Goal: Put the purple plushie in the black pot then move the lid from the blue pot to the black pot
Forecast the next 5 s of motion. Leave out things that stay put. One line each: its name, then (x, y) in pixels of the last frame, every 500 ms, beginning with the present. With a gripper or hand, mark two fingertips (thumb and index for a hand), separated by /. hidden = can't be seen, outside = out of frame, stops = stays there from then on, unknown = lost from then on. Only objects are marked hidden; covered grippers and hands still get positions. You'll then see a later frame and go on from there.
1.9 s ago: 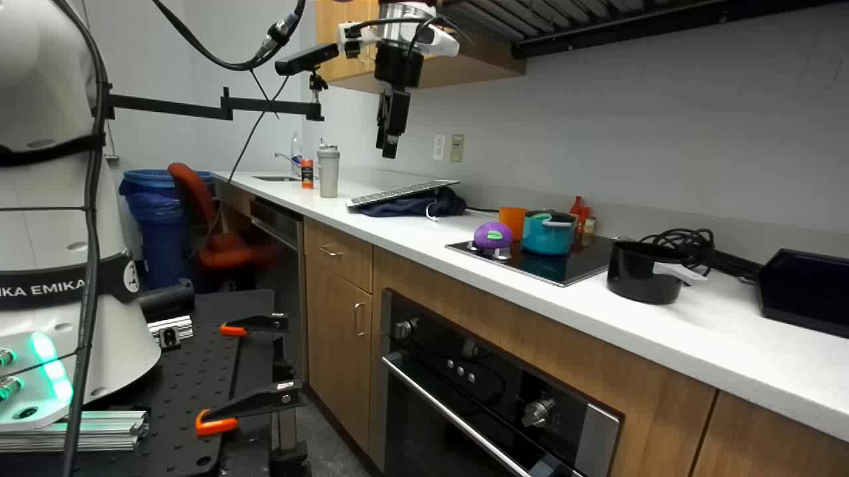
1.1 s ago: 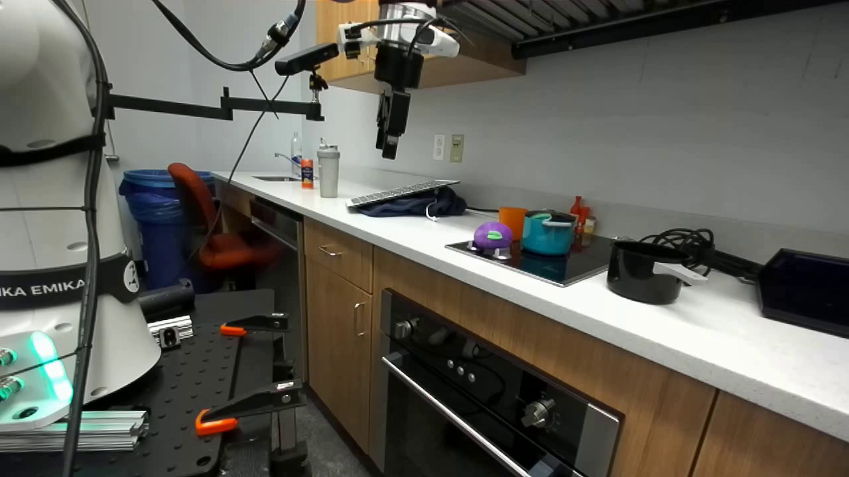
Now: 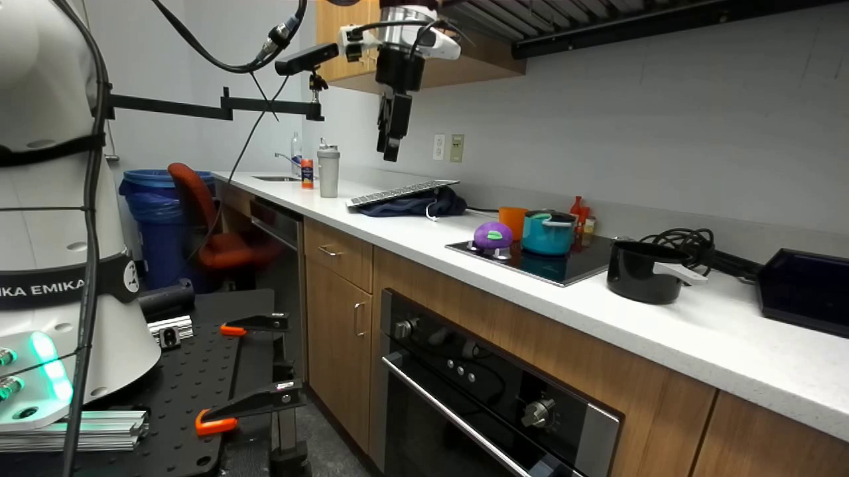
purple plushie: (492, 236) (492, 236) (492, 236) (492, 236) (492, 236) (492, 236) (492, 236) (493, 236) (504, 218) (542, 174) (574, 174)
gripper: (391, 160)/(384, 152) (412, 185)/(401, 177) (435, 212)/(420, 202) (460, 210)/(439, 203) (482, 206)/(461, 199) (498, 219)/(480, 210) (506, 231)/(489, 222) (501, 237)/(492, 231) (507, 215)/(502, 214) (546, 168)/(541, 169) (578, 169)/(574, 170)

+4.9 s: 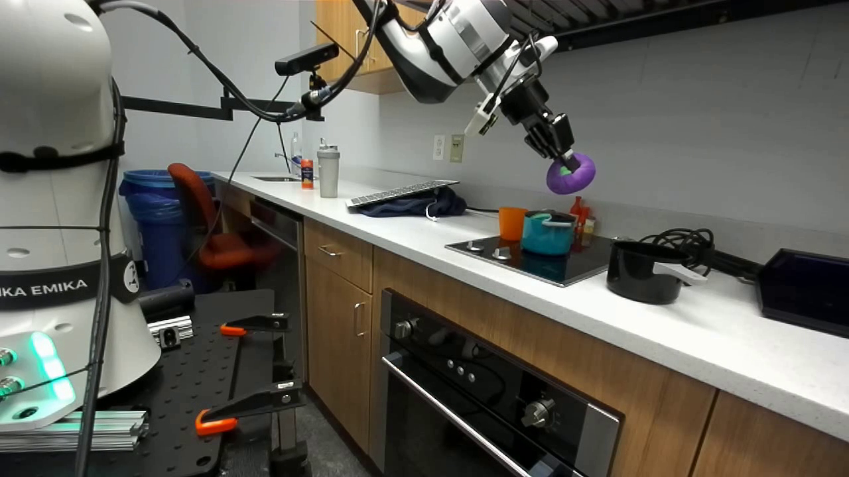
purple plushie: (570, 174) (597, 174) (617, 184) (634, 194) (641, 205) (643, 231) (641, 260) (641, 268) stops
gripper: (574, 168)/(569, 169) (601, 169)/(597, 169) (620, 182)/(616, 182) (640, 190)/(636, 190) (646, 201)/(641, 201) (646, 207)/(633, 206) (643, 206)/(625, 206) (619, 206)/(601, 205) (594, 203)/(573, 205) (582, 197)/(558, 202) (570, 191)/(546, 197)

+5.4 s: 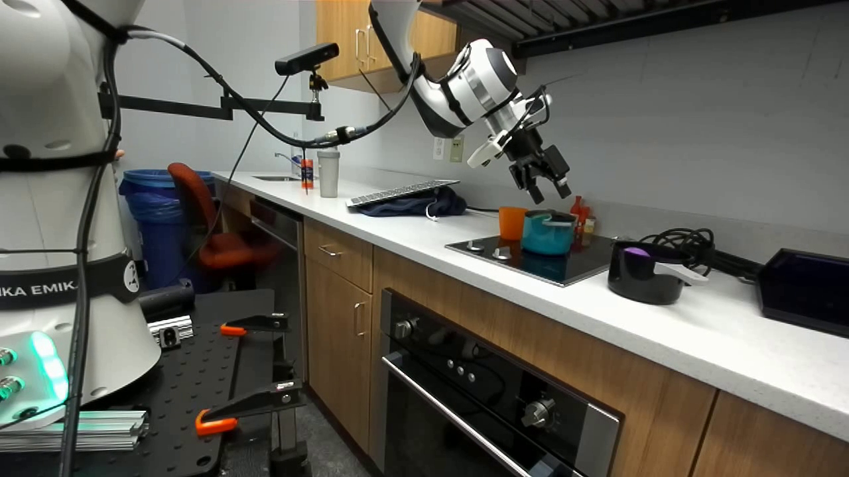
dark pot lid: (550, 216) (550, 216) (550, 216) (550, 216) (551, 216) (555, 213) (573, 198) (603, 189) (629, 192) (649, 197) (655, 211)
human hand: (111, 150)/(123, 154) (116, 150)/(136, 157) (122, 151)/(149, 161) (122, 156)/(146, 166) (119, 158)/(139, 168) outside outside outside outside outside outside
gripper: (566, 195)/(542, 200) (561, 198)/(536, 203) (560, 198)/(535, 203) (560, 209)/(538, 212) (560, 210)/(552, 211) (558, 208)/(554, 208) (575, 191)/(572, 192) (605, 180)/(602, 181) (634, 183)/(631, 183) (654, 187)/(651, 187) (658, 201)/(655, 201)

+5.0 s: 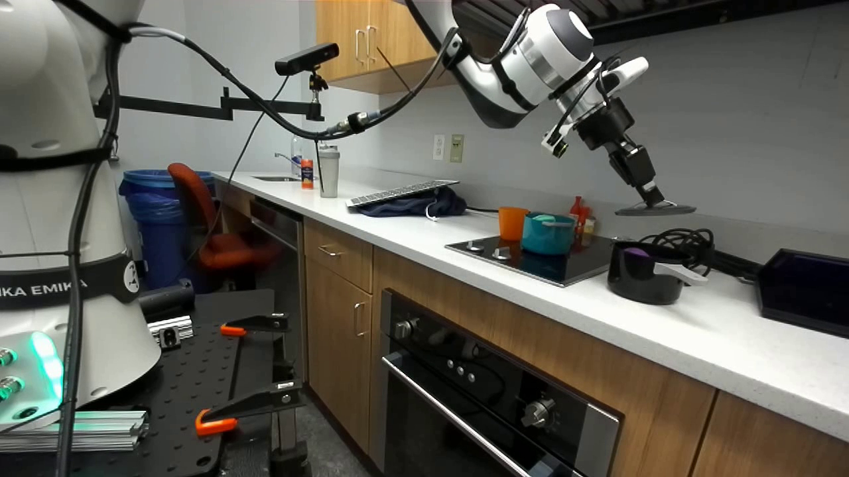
dark pot lid: (655, 211) (645, 228) (641, 240) (642, 237) (643, 238) (645, 242) stops
gripper: (658, 201)/(655, 201) (650, 217)/(648, 217) (641, 231)/(639, 230) (643, 229)/(641, 228) (648, 221)/(645, 220) (656, 227)/(653, 226) (657, 228)/(646, 224) (645, 223)/(630, 219) (607, 221)/(590, 219) (561, 220)/(543, 222) (498, 213)/(485, 216)

